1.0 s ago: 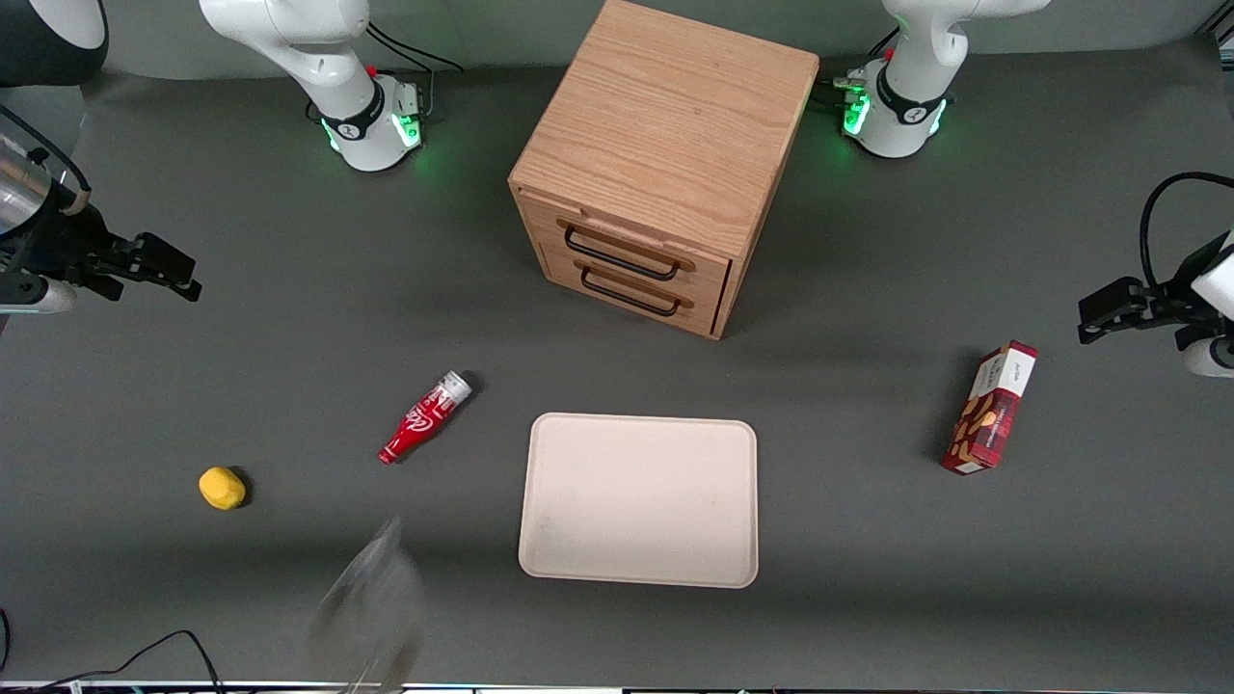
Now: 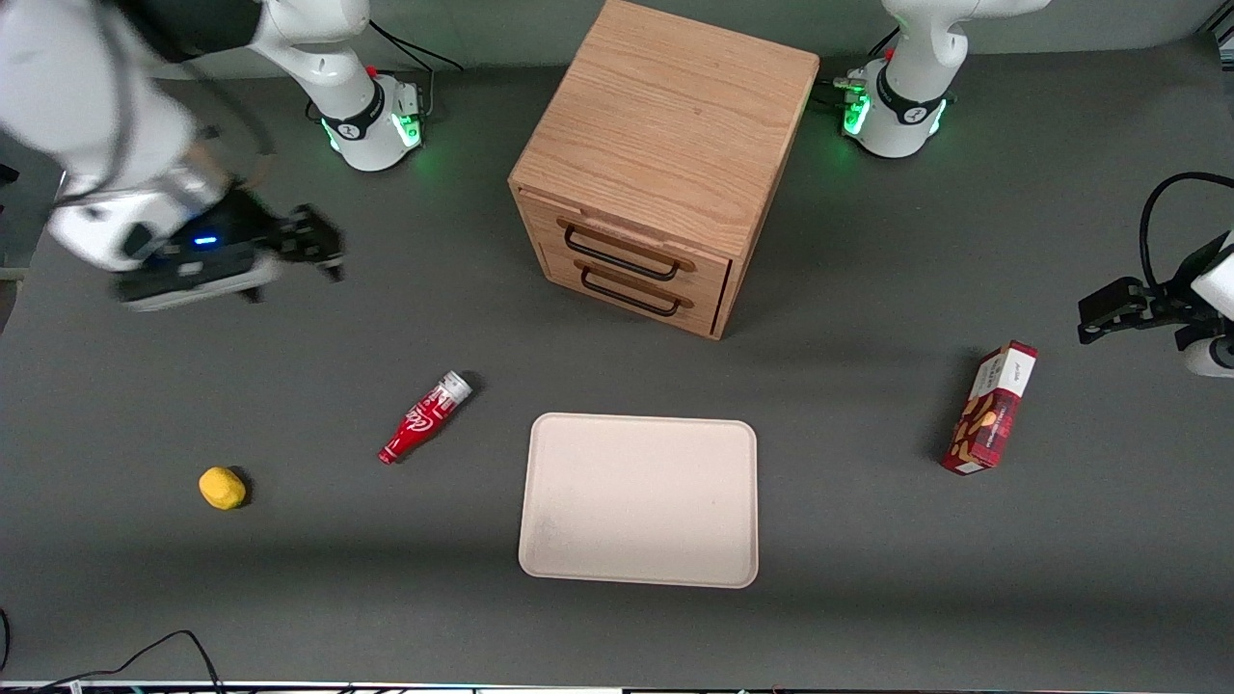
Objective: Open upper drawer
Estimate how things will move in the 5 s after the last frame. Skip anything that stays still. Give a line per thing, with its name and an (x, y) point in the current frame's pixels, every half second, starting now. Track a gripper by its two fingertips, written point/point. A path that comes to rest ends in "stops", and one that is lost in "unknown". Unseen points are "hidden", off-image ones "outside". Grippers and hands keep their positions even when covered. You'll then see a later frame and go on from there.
wooden upper drawer with black handle: (657, 162) (657, 162) (657, 162) (652, 175) (646, 190) (639, 206) (612, 267) (596, 305) (588, 319) stops
gripper: (261, 296)/(335, 276) (491, 266)/(548, 221) (565, 283)/(608, 233) (584, 298)/(622, 249) (584, 312)/(619, 264) (556, 357)/(590, 307) (510, 420)/(547, 368) (489, 457)/(528, 404) (480, 473)/(521, 421) (486, 477)/(530, 426) (431, 479)/(483, 426)

